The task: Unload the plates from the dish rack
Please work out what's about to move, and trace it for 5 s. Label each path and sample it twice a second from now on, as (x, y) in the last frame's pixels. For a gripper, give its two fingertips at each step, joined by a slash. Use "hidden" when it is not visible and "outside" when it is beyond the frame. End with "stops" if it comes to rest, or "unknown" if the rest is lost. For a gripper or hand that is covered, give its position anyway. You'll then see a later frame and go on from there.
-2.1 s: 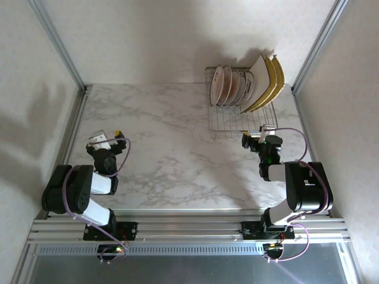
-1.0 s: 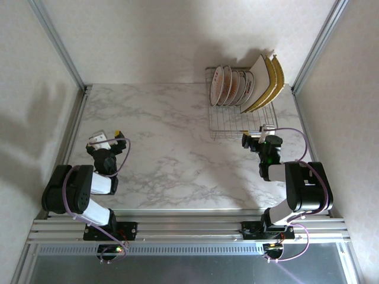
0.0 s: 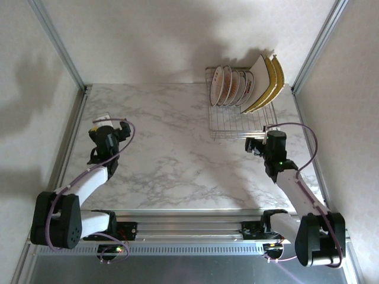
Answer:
white plate with orange sunburst: (217, 86) (217, 86) (217, 86) (217, 86) (217, 86) (217, 86) (217, 86) (217, 83) (217, 71) (210, 77) (198, 96)
robot's left gripper: (99, 127)/(120, 120) (98, 104)/(121, 98) (111, 108)/(133, 105) (113, 109)/(135, 107) (115, 111)/(136, 108) (115, 111)/(137, 109) (115, 112)/(137, 110) (115, 112)/(136, 110) (115, 113)/(137, 111) (115, 111)/(137, 109) (121, 111)/(143, 109)
robot's right gripper: (251, 140)/(272, 142) (249, 117)/(273, 120) (224, 88)/(247, 87) (206, 81)/(227, 78) (207, 83)/(225, 81) (213, 80)/(224, 79) (219, 82)/(222, 82) (223, 82)/(224, 82) (225, 63)/(227, 63) (230, 82)/(231, 82) (209, 111)/(210, 111)

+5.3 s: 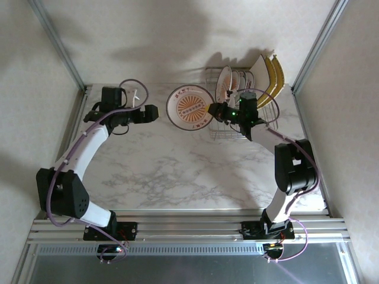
white plate with orange sunburst: (191, 107) (179, 104) (175, 108) (163, 110) (129, 100) (118, 102) (115, 100) (114, 102) (114, 105) stops
robot's left gripper: (140, 114)/(157, 112) (158, 115)/(167, 112) (162, 112)/(163, 112) (153, 117)/(153, 117) (121, 109)/(122, 108) (113, 114)/(113, 113) (111, 110)/(112, 109) (110, 116)/(110, 115) (106, 120)/(109, 113) (95, 128)/(107, 116) (102, 108)/(123, 103)
robot's right gripper: (205, 109)/(206, 110) (192, 104)/(192, 105) (190, 106)/(190, 106) (186, 101)/(195, 107) (216, 96)/(237, 99) (229, 104)/(252, 104) (227, 108)/(250, 107) (226, 106)/(248, 106) (226, 107)/(248, 106) (226, 109)/(249, 109) (225, 100)/(248, 99)

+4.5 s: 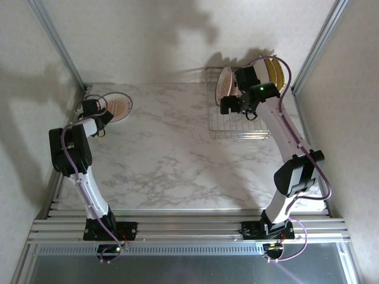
white plate with orange sunburst: (224, 86) (224, 86) (224, 86) (224, 86) (224, 86) (224, 86) (224, 86) (227, 82) (224, 82) (204, 115) (198, 112)
robot's left gripper: (95, 128)/(107, 116) (102, 108)/(123, 103) (113, 111)/(136, 110) (115, 112)/(137, 111) (114, 111)/(137, 110) (115, 111)/(137, 111) (116, 112)/(138, 111) (117, 116)/(139, 115) (116, 114)/(138, 114) (119, 121)/(141, 119) (139, 116)/(156, 114)
robot's right gripper: (226, 109)/(249, 109) (225, 100)/(248, 99) (219, 88)/(239, 86) (222, 86)/(236, 84) (226, 82)/(233, 81) (231, 81)/(233, 81) (232, 81)/(233, 81) (237, 74)/(238, 74) (239, 73)/(241, 73) (223, 111)/(224, 112) (212, 114)/(213, 115)

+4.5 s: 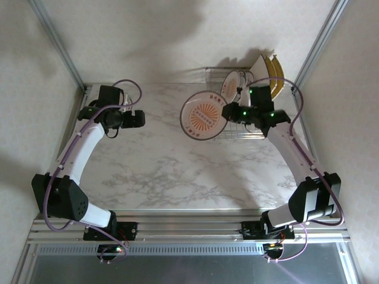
white plate with orange sunburst: (204, 115) (198, 112) (191, 108) (188, 107) (186, 108) (186, 108) (185, 109) (160, 109) (130, 109) (112, 108) (110, 107)
robot's left gripper: (119, 121)/(141, 119) (139, 116)/(157, 114) (155, 111)/(166, 108) (164, 114)/(169, 112) (168, 115)/(171, 114) (169, 112)/(170, 112) (169, 113)/(169, 113) (136, 110)/(136, 109) (105, 121)/(105, 120) (105, 121)/(105, 120) (102, 116)/(103, 116)
robot's right gripper: (222, 112)/(223, 112) (212, 114)/(213, 114) (207, 108)/(207, 109) (205, 105)/(205, 106) (203, 106)/(204, 106) (203, 104)/(206, 105) (207, 102)/(223, 106) (241, 109)/(264, 110) (247, 120)/(270, 120) stops

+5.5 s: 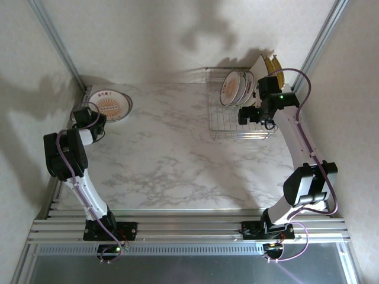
smaller white plate with orange sunburst: (230, 88) (230, 88) (230, 88) (230, 88) (230, 88) (230, 88) (230, 88) (230, 88) (230, 88) (231, 87) (236, 81)
robot's left gripper: (104, 118)/(104, 117) (105, 119)/(107, 115) (104, 120)/(111, 110) (97, 125)/(113, 115) (113, 104)/(135, 100) (125, 111)/(146, 110) (125, 112)/(146, 112) (125, 113)/(146, 113) (125, 112)/(146, 111) (125, 112)/(146, 111) (127, 117)/(148, 116)
robot's right gripper: (244, 120)/(267, 120) (242, 118)/(264, 118) (242, 117)/(264, 118) (241, 117)/(263, 117) (235, 95)/(258, 95) (224, 87)/(244, 87) (223, 86)/(240, 87) (227, 85)/(237, 86) (233, 84)/(235, 84) (235, 83)/(237, 83) (242, 73)/(244, 73)

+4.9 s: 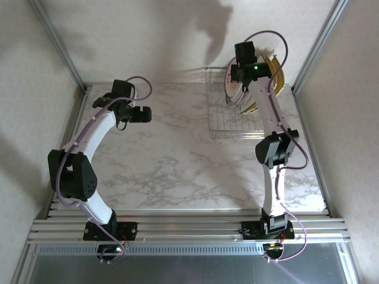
smaller white plate with orange sunburst: (235, 78) (241, 93) (225, 100) (210, 107) (198, 112) (194, 111) (193, 109) (185, 106) (163, 97) (128, 98) (107, 103)
robot's left gripper: (126, 117)/(147, 116) (127, 113)/(148, 113) (132, 117)/(153, 117) (153, 115)/(170, 115) (171, 113)/(180, 111) (176, 117)/(179, 116) (178, 113)/(178, 113) (175, 110)/(175, 110) (150, 104)/(150, 104) (116, 111)/(116, 111) (102, 119)/(102, 118)
robot's right gripper: (242, 74)/(243, 74) (253, 91)/(255, 91) (234, 126)/(235, 126) (224, 118)/(225, 119) (211, 112)/(211, 112) (206, 113)/(207, 113) (206, 111)/(208, 113) (208, 105)/(223, 112) (236, 113)/(257, 118) (242, 112)/(264, 114) (238, 111)/(259, 111)

